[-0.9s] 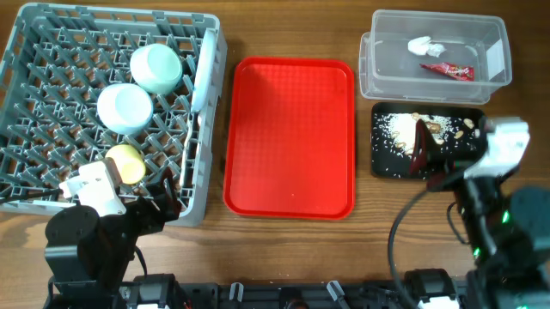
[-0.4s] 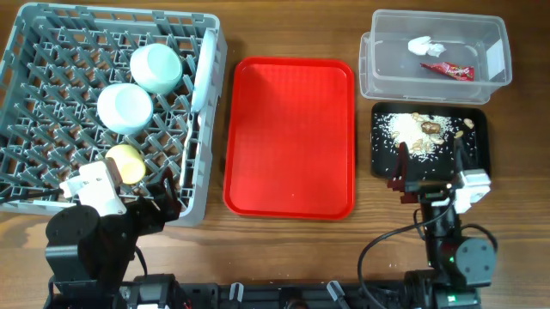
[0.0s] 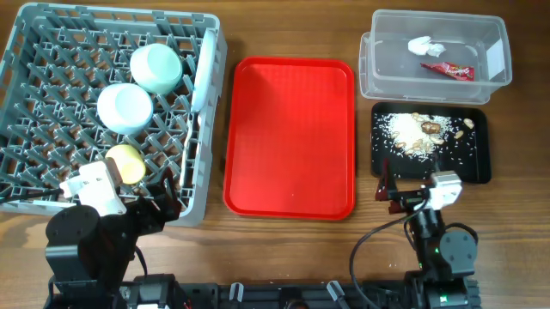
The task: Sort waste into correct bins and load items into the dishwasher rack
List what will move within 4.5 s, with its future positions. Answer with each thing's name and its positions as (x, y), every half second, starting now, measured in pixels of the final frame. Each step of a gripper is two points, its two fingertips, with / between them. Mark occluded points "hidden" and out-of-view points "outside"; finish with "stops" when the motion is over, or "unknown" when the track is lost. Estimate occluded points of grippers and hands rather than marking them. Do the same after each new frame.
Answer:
robot's left gripper: (118, 181)/(167, 169) (118, 181)/(167, 169) (118, 181)/(167, 169) (134, 178)/(178, 169) (148, 162)/(190, 160) (151, 163)/(194, 164) stops

